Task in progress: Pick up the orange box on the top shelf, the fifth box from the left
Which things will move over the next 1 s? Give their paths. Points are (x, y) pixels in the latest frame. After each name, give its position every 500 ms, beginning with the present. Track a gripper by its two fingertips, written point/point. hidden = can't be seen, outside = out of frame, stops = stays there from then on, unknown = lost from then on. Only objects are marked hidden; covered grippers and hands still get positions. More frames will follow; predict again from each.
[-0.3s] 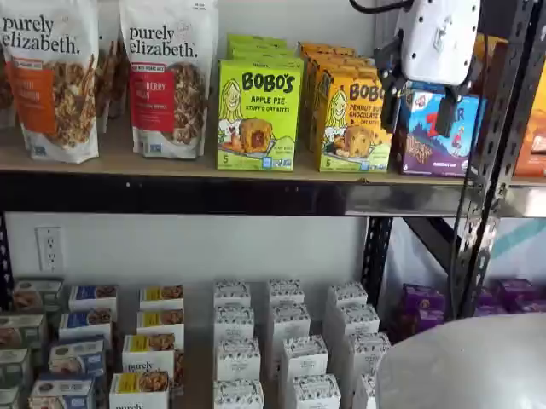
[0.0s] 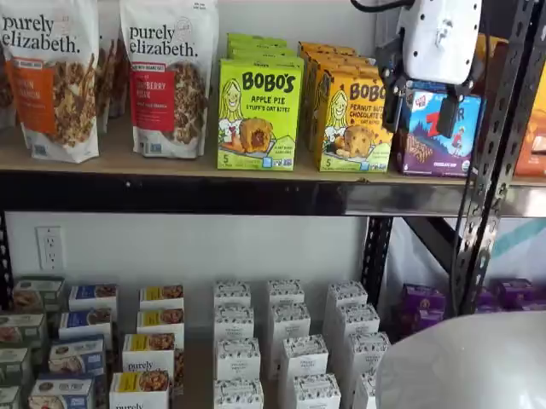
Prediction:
robot gripper: (389, 130)/(444, 136) (381, 140)/(435, 146) (370, 138)/(420, 141)

